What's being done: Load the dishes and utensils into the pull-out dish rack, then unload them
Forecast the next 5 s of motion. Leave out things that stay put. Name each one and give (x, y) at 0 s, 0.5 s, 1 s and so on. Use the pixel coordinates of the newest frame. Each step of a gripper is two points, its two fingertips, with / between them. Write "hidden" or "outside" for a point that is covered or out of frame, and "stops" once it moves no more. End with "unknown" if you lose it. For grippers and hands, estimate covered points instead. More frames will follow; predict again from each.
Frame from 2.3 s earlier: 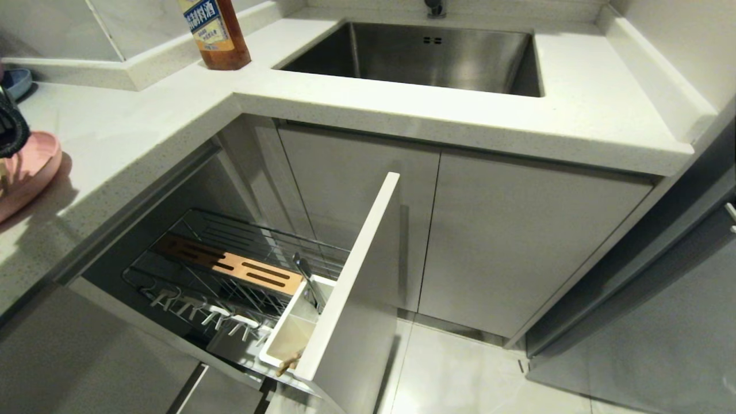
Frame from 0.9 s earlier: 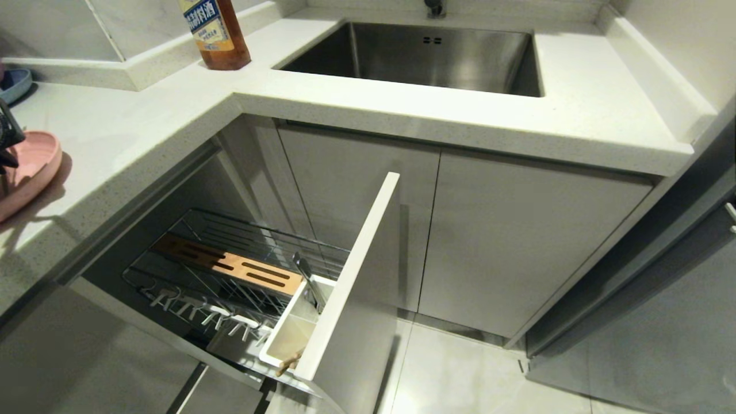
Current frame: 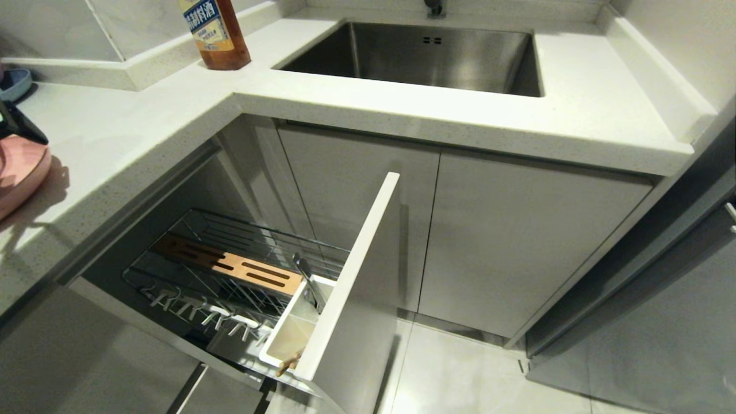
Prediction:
robot's left gripper: outside/(33, 139) outside/(17, 119) (50, 168)/(52, 167) (155, 271)/(157, 270) (236, 293)/(237, 293) (253, 288)/(279, 279) (258, 289)/(305, 274) (262, 286)/(315, 269) (265, 283)/(320, 265) (265, 279)/(321, 261) (259, 276)/(315, 257)

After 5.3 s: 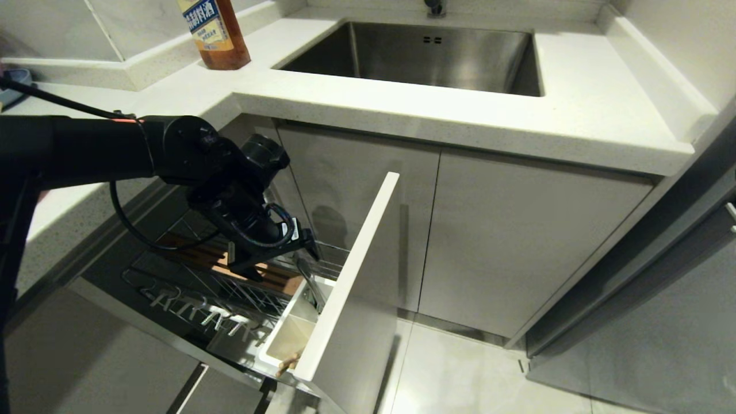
metal fork: (311, 287) (311, 287) (311, 287) (311, 287) (311, 287) (311, 287) (310, 287) (307, 286) (304, 282) (301, 275) (299, 269)
robot's left gripper: (258, 276)/(314, 256) (276, 272)/(296, 265) (286, 269)/(287, 268) (270, 262)/(298, 251) (263, 264)/(307, 248) (260, 269)/(311, 250) (265, 269)/(306, 254) (284, 260)/(285, 260) (283, 256)/(284, 255) (277, 249)/(278, 248) (271, 242)/(272, 242)

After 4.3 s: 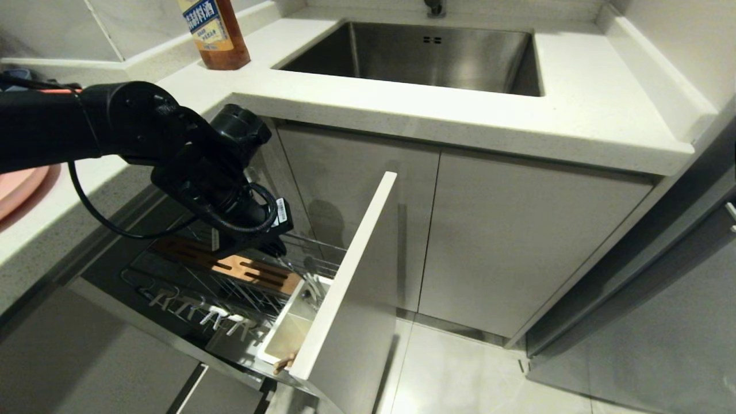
metal fork: (301, 277) (300, 271) (297, 267) (284, 255) (269, 250) (196, 215) (104, 151) (47, 111) (20, 99) (9, 110) (8, 137)
robot's left gripper: (278, 251)/(279, 250) (273, 244)/(274, 244) (264, 236)/(264, 236) (244, 224)/(245, 223) (216, 217)/(217, 216) (125, 185)/(126, 184) outside outside stops

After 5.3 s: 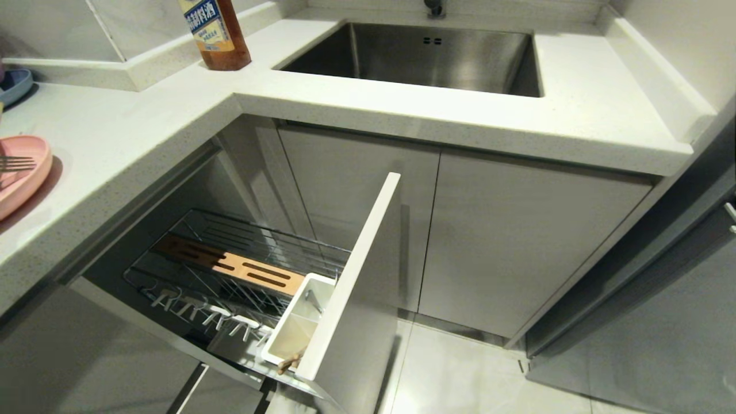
metal fork: (16, 164) (23, 155) (24, 151) (26, 149) (26, 147) (26, 146) (26, 151) (28, 162) stops
pink plate: (20, 176) (25, 172) (27, 170) (28, 168) stops
wooden chopsticks: hidden (3, 179) (5, 174) (7, 169) (8, 165) stops
robot's left gripper: outside outside outside outside outside outside outside outside outside outside (159, 105)/(160, 104)

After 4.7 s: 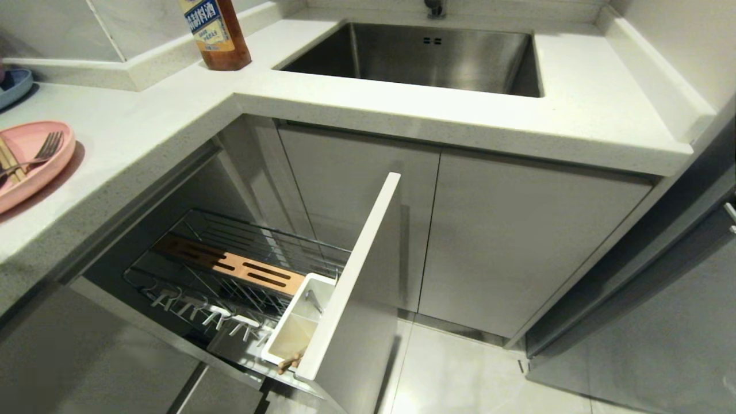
pull-out dish rack drawer: (277, 293) (277, 293) (277, 293) (267, 290) (257, 288) (246, 285) (232, 280) (219, 274) (207, 266) stops
robot's left gripper: outside (221, 129)/(222, 128) (336, 225)/(337, 225) (378, 284)/(379, 284) (366, 280)/(367, 280) (328, 253)/(330, 253) (280, 237)/(281, 237) (216, 230)/(217, 230) (185, 223)/(186, 224) (220, 224)/(221, 225) (180, 155)/(182, 155)

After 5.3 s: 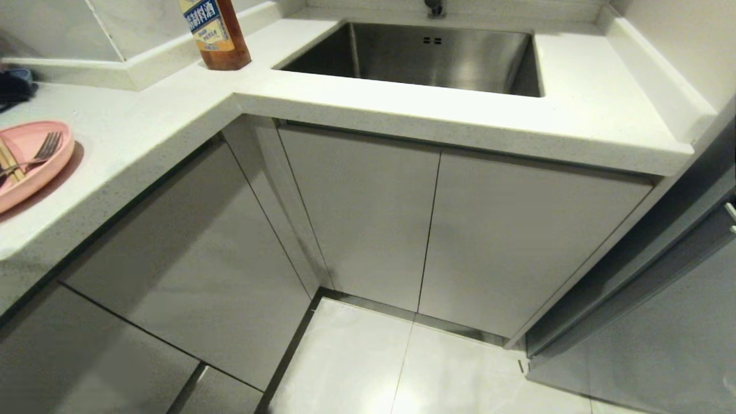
metal fork: (28, 162) (28, 162) (28, 162) (28, 162) (28, 162) (28, 162) (34, 166) (58, 183) (87, 197) (126, 206) (156, 219)
pull-out dish rack drawer: (204, 265) (204, 265) (204, 265) (204, 265) (204, 265) (204, 265) (207, 268) (220, 281) (232, 296) (245, 312) (254, 325)
pink plate: (30, 164) (30, 164) (30, 164) (30, 164) (30, 164) (30, 164) (35, 168) (52, 181) (76, 194) (114, 206) (144, 219)
wooden chopsticks: (8, 161) (8, 161) (8, 161) (8, 161) (8, 161) (8, 161) (17, 162) (51, 166) (86, 173) (122, 188) (151, 204)
blue bowl: (1, 177) (1, 177) (1, 177) (1, 177) (1, 177) (1, 177) (5, 179) (20, 184) (42, 191) (81, 201) (116, 214)
robot's left gripper: (15, 85)/(17, 84) outside outside outside outside outside stops

